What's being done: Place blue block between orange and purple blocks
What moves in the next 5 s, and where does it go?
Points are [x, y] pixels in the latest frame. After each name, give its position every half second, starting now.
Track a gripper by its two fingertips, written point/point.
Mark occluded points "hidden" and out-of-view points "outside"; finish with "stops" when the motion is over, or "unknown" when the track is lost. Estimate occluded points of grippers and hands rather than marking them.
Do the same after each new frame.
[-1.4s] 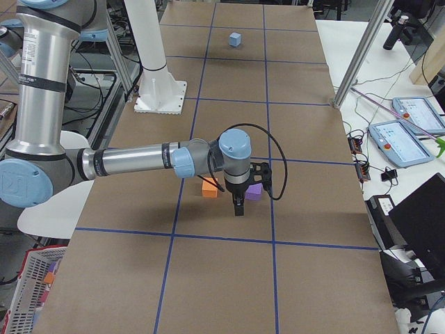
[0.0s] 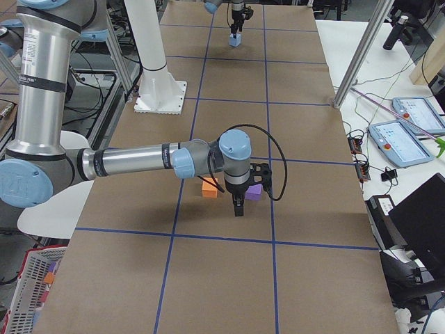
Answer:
light blue block: [235, 40] [235, 40] [237, 43] [240, 48] [243, 54] [243, 82] [242, 94] hidden hidden hidden hidden
robot's left gripper: [239, 34]/[233, 40] [237, 36]/[231, 42] [234, 41]/[230, 45] [234, 44]/[230, 48] [241, 55]/[238, 59] [241, 81]/[240, 86] [240, 94]/[240, 101] [241, 93]/[240, 103] [249, 78]/[248, 87] [258, 46]/[253, 54] [264, 19]/[258, 25]
robot's right gripper: [237, 191]/[239, 213] [237, 191]/[239, 214] [237, 191]/[239, 214] [237, 191]/[239, 213] [237, 191]/[239, 213] [238, 191]/[240, 213] [238, 190]/[240, 213] [238, 190]/[240, 212] [241, 186]/[244, 209] [247, 168]/[249, 190] [255, 120]/[254, 139]

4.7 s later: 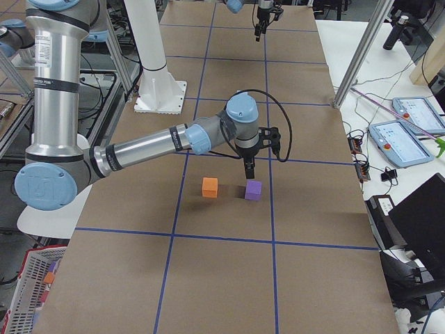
light blue block: hidden hidden [241, 99] [241, 99] [241, 99] [241, 99] [241, 99] [249, 103] [257, 108] [254, 129] [246, 155]
robot's left gripper: [262, 36]/[256, 43] [262, 15]/[256, 21] outside/[251, 6] outside stops
robot's right gripper: [250, 155]/[251, 175] [254, 107]/[253, 124] [244, 82]/[241, 95] [240, 80]/[236, 91] [241, 87]/[238, 98] [242, 94]/[240, 104] [240, 95]/[237, 105] [243, 95]/[242, 102] [254, 103]/[253, 111] [257, 133]/[258, 142] [244, 162]/[243, 173]

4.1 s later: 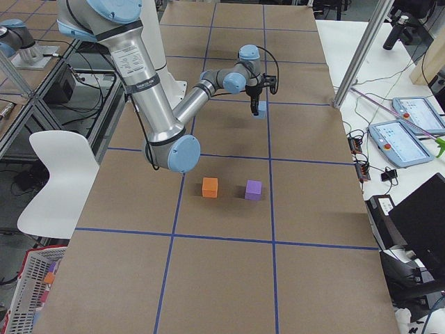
light blue block: [259, 109] [252, 136] [244, 162] [238, 178] [233, 183] [229, 186] [229, 186] [229, 187] [229, 187] hidden hidden
robot's right gripper: [257, 108]/[256, 116] [254, 143]/[255, 153] [242, 165]/[241, 176] [235, 175]/[232, 187] [230, 178]/[227, 189] [228, 181]/[226, 192] [228, 183]/[226, 193] [229, 176]/[226, 193] [233, 179]/[233, 198] [233, 196]/[235, 217] [230, 208]/[232, 232]

